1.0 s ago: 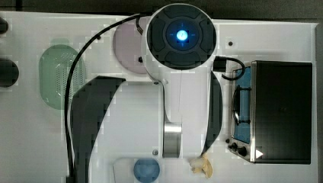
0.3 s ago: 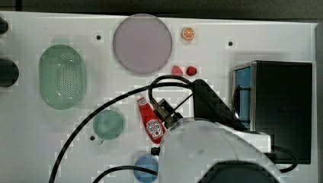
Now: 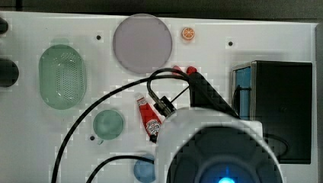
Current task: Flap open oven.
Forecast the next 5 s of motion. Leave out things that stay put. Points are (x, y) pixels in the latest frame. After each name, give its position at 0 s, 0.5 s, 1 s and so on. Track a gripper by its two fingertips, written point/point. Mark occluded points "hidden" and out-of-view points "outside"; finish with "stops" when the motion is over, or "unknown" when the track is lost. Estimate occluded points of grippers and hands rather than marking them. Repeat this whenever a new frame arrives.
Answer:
blue oven door with black handle: (242, 105) (242, 105) (242, 105) (242, 105) (242, 105) (242, 105) (242, 105) (241, 105) (238, 105) (231, 104) (223, 104)
gripper: (190, 135)/(174, 116) (187, 133)/(178, 124) (208, 119)/(198, 113) (238, 114)/(229, 111) (254, 112)/(246, 109) (253, 109)/(245, 107) (251, 108)/(242, 106) (249, 106)/(240, 106) (240, 105)/(232, 105) (223, 102)/(215, 103) (198, 108)/(193, 109)

